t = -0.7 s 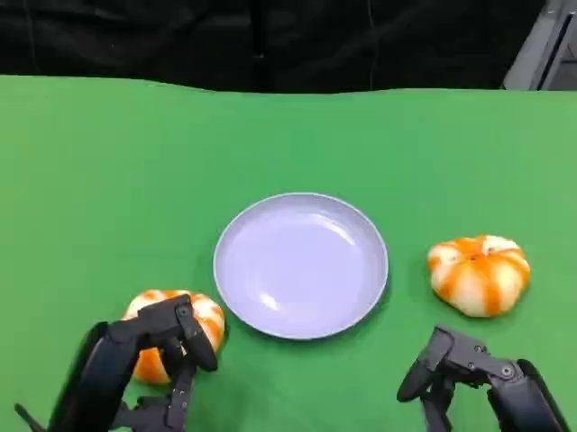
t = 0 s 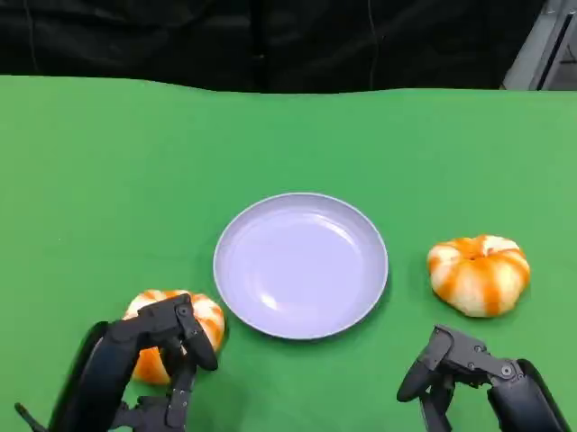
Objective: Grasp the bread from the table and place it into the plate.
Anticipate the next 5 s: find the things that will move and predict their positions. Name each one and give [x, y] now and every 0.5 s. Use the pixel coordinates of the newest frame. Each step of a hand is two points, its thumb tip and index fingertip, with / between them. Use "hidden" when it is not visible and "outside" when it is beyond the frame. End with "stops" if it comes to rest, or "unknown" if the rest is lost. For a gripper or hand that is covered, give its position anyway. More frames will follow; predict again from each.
orange-striped bread bun: [173, 336] [173, 336] [173, 336] [173, 336] [172, 331] [163, 325] [181, 294] [221, 246] [263, 258] [306, 270] [306, 270]
left robot hand: [189, 355]/[212, 367] [197, 375]/[207, 311] [202, 390]/[205, 268] [196, 385]/[214, 280] [197, 362]/[215, 294] [193, 343]/[205, 298] [208, 320]/[222, 280] [240, 288]/[259, 249] [273, 302]/[305, 237] [306, 315]/[351, 225] [303, 324]/[331, 217]
right robot hand: [444, 378]/[401, 398] [443, 379]/[400, 400] [442, 382]/[398, 403] [438, 387]/[394, 407] [438, 385]/[394, 405] [437, 384]/[394, 404] [437, 385]/[393, 405] [435, 388]/[392, 409] [434, 390]/[390, 411] stops

